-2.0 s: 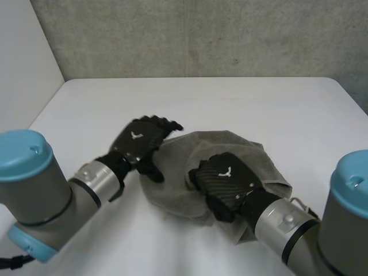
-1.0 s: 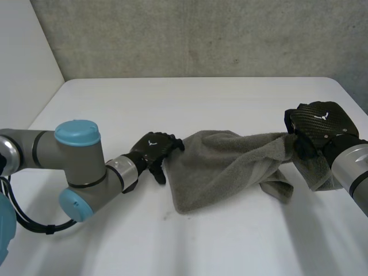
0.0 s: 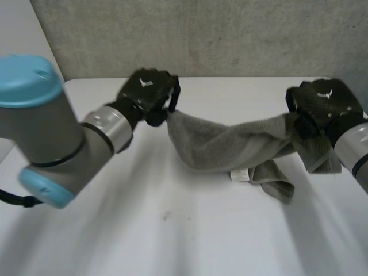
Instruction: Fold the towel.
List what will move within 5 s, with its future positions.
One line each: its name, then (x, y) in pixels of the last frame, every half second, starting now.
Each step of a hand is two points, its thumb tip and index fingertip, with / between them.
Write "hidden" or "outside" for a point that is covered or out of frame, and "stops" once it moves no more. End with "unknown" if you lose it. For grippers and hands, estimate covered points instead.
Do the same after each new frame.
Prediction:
gray towel: (253, 148) (221, 136) (219, 181) (221, 187) (221, 187) (221, 187) (222, 185) (223, 173) (224, 162) (214, 167) (202, 137)
left robot hand: (164, 117)/(171, 110) (141, 79)/(150, 72) (184, 163)/(193, 153) (195, 172)/(216, 113) (200, 181)/(192, 127) (197, 185)/(188, 143) (196, 186)/(191, 153) (176, 164)/(179, 144) (156, 142)/(167, 135) (164, 147)/(170, 142) (145, 123)/(151, 117)
right robot hand: (300, 128)/(292, 111) (298, 90)/(282, 76) (279, 118)/(271, 109) (288, 132)/(279, 89) (240, 193)/(240, 144) (233, 191)/(239, 146) (231, 186)/(234, 149) (253, 163)/(246, 135) (276, 140)/(259, 122) (253, 151)/(240, 138) (242, 134)/(229, 120)

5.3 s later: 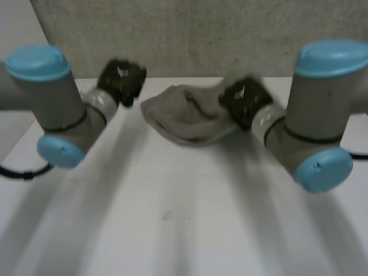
gray towel: (195, 114) (213, 118) (220, 131) (215, 151) (214, 154) (207, 164) (196, 131) (190, 76) (188, 128) (191, 132) (194, 134)
left robot hand: (129, 105)/(137, 97) (159, 146)/(165, 112) (178, 169)/(179, 121) (175, 161)/(171, 126) (147, 141)/(145, 123) (100, 132)/(106, 121) (83, 152)/(93, 144) outside (105, 138)/(114, 124) (100, 137)/(108, 121) (94, 132)/(102, 117)
right robot hand: (237, 120)/(223, 103) (246, 102)/(234, 85) (241, 95)/(228, 73) (223, 98)/(204, 65) (235, 91)/(216, 57) (266, 125)/(249, 102) (273, 181)/(255, 166) outside (247, 160)/(233, 133) (269, 175)/(255, 136) (287, 169)/(272, 138)

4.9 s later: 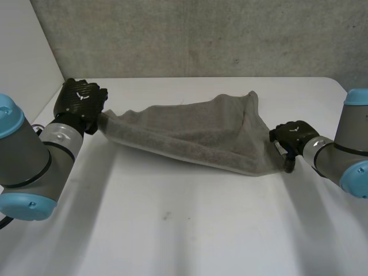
gray towel: (194, 135) (192, 132) (190, 130) (198, 133) (211, 159) (217, 170) (211, 110) (206, 74) (211, 125) (216, 166) (218, 162)
left robot hand: (94, 131)/(101, 117) (95, 134)/(103, 119) (96, 137)/(105, 122) (97, 150)/(106, 135) (89, 190)/(103, 173) (102, 176)/(113, 163) (105, 106)/(112, 97) (97, 83)/(104, 74) (99, 144)/(107, 134) (104, 186)/(114, 175) (123, 153)/(131, 144)
right robot hand: (288, 171)/(272, 138) (284, 162)/(271, 138) (280, 153)/(269, 138) (300, 149)/(289, 137) (341, 179)/(324, 164) (336, 174)/(319, 159) (323, 110)/(310, 96) (330, 87)/(319, 72) (347, 147)/(332, 130) (355, 187)/(336, 171) (323, 153)/(310, 139)

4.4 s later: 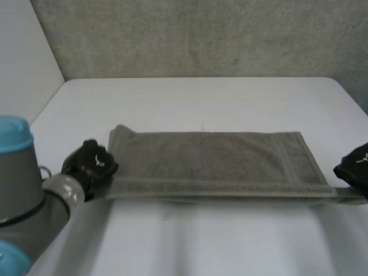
gray towel: (216, 167) (217, 162) (218, 160) (216, 159) (216, 159) (227, 159) (237, 160) (219, 160) (201, 161) (209, 163) (197, 165)
left robot hand: (101, 193)/(110, 181) (120, 160)/(128, 151) (126, 145)/(136, 132) (115, 159)/(132, 131) (109, 169)/(131, 133) (112, 174)/(132, 137) (112, 171)/(132, 131) (112, 157)/(130, 111) (111, 143)/(129, 92) (126, 157)/(145, 107) (129, 153)/(148, 101)
right robot hand: (361, 194)/(342, 177) (329, 160)/(315, 145) (314, 148)/(300, 129) (321, 169)/(303, 134) (327, 182)/(309, 148) (344, 178)/(336, 158) (344, 169)/(339, 142) (283, 163)/(270, 132) (223, 156)/(201, 122) (250, 168)/(236, 155) (188, 157)/(168, 155)

